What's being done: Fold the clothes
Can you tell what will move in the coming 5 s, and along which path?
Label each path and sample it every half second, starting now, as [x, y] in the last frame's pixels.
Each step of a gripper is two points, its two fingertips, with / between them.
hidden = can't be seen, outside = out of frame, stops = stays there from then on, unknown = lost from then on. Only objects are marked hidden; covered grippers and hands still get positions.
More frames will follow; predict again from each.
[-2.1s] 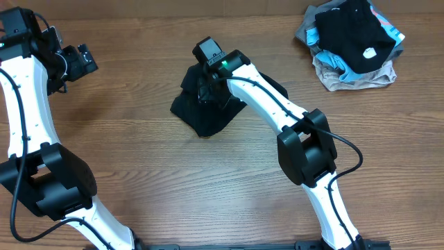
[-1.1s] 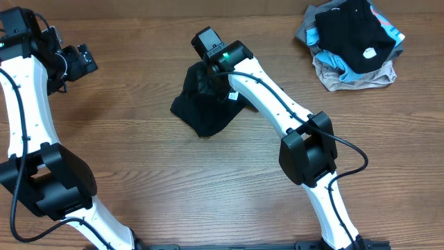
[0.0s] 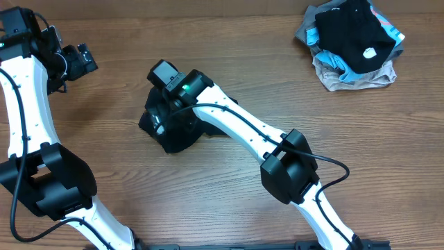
black garment with white tag: [186, 118] [190, 111] [193, 106] [195, 96] [194, 93] [194, 90] [187, 94] [180, 97] [182, 102] [198, 95] [218, 86]
robot's right gripper: [160, 127]/[190, 117] [163, 141]/[183, 117] [167, 143]/[183, 118] [181, 131]/[197, 104] [171, 100]/[190, 75] [193, 110]/[214, 89] [175, 116]/[197, 96] [162, 120]/[185, 103] [184, 108]/[185, 108] [204, 101]/[204, 101] [216, 87]/[236, 84]

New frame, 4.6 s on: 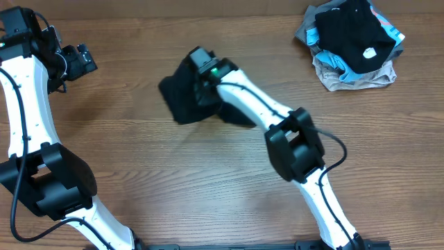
black garment with white tag: [204, 92] [221, 85] [234, 80] [234, 80] [235, 79] [246, 75] [259, 69] [305, 39] [378, 25] [394, 22] [369, 24]
robot's right gripper: [213, 97]/[213, 97] [204, 90]/[229, 85] [196, 90]/[226, 81] [200, 80]/[229, 70] [198, 93]/[221, 84] [220, 88]/[222, 88] [249, 52]/[251, 51] [298, 11]/[300, 10] outside outside [345, 6]/[348, 6]

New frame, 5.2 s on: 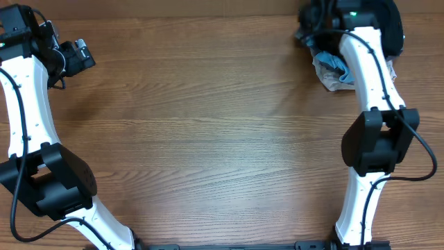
black garment with white tag: [359, 24] [353, 25] stops
robot's left gripper: [61, 76]/[92, 59] [61, 76]/[92, 59] [61, 76]/[92, 59] [61, 76]/[92, 59] [60, 76]/[92, 60] [60, 77]/[92, 60] [60, 77]/[92, 60] [60, 77]/[92, 60] [60, 77]/[92, 60] [75, 54]/[111, 42] [51, 37]/[108, 34]
robot's right gripper: [310, 17]/[338, 8] [306, 16]/[343, 11] [289, 9]/[325, 6] [280, 26]/[311, 25] [333, 39]/[384, 32] [317, 126]/[355, 122] [313, 138]/[348, 134] [311, 143]/[346, 138] stops

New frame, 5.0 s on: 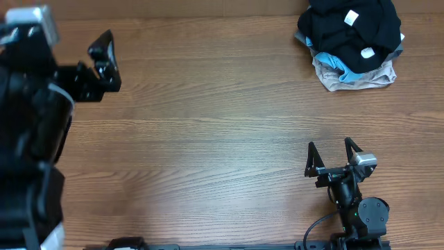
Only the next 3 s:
robot's left gripper: [51, 37]/[108, 34] [110, 110]/[150, 114] [106, 141]/[145, 140] [112, 147]/[149, 145] stops

